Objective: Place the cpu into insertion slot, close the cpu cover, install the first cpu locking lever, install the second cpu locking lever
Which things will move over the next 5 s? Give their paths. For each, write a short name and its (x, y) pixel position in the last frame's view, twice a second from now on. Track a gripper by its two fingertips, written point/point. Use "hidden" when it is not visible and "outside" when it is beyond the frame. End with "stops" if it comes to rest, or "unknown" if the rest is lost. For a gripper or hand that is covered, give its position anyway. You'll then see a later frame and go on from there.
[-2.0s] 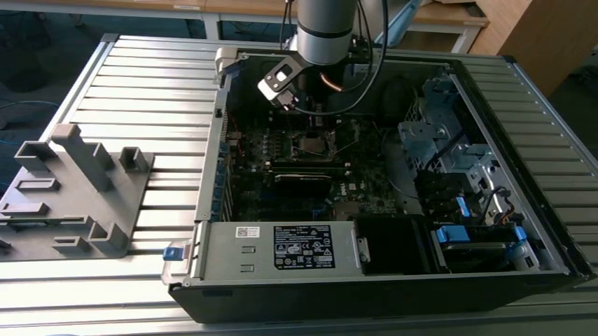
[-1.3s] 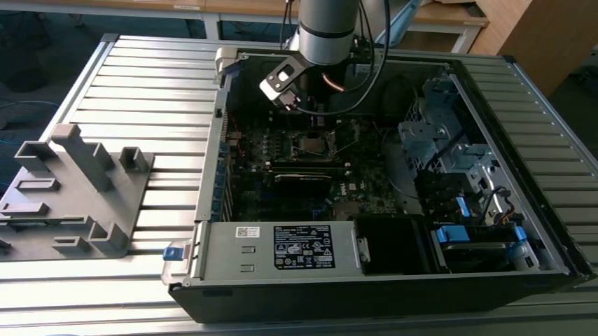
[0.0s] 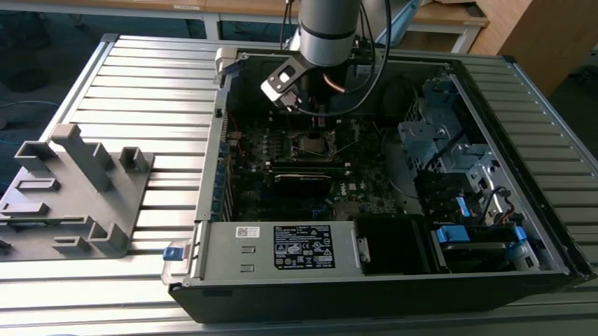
gripper: (317, 137)/(317, 137) (317, 138)/(317, 138) (317, 138)/(317, 138) (317, 136)/(317, 136) (317, 134)/(317, 133) (318, 131)/(318, 130) (318, 128)/(318, 128) (318, 126)/(318, 126) stops

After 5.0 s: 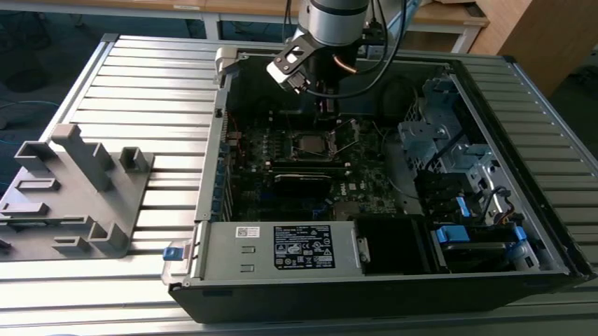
gripper: (323, 126)/(323, 126) (323, 126)/(323, 125) (323, 126)/(323, 125) (328, 126)/(328, 125) (333, 125)/(333, 125) (337, 125)/(336, 125) (337, 125)/(337, 125) (337, 125)/(337, 125) (337, 124)/(337, 124) (339, 124)/(339, 124) (343, 124)/(343, 124)

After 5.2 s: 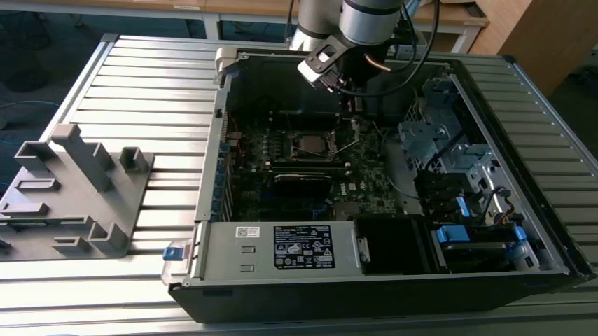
gripper: (345, 124)/(345, 124) (347, 124)/(347, 124) (347, 124)/(347, 124) (347, 124)/(347, 124) (347, 124)/(347, 124) (351, 124)/(351, 124) (354, 124)/(354, 124) (359, 124)/(359, 124) (363, 124)/(363, 124) (366, 124)/(366, 124) (368, 124)/(368, 124)

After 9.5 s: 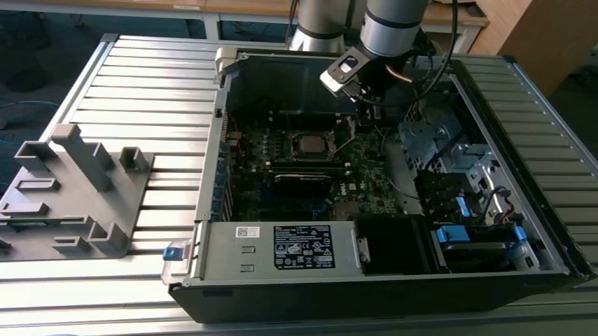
metal CPU socket cover: (342, 134) (340, 134) (338, 133) (335, 132) (333, 131) (329, 131) (318, 138) (312, 143) stops
gripper: (361, 129)/(361, 129) (357, 129)/(357, 129) (354, 129)/(354, 129) (349, 129)/(349, 129) (345, 129)/(345, 129) (342, 129)/(342, 129) stops

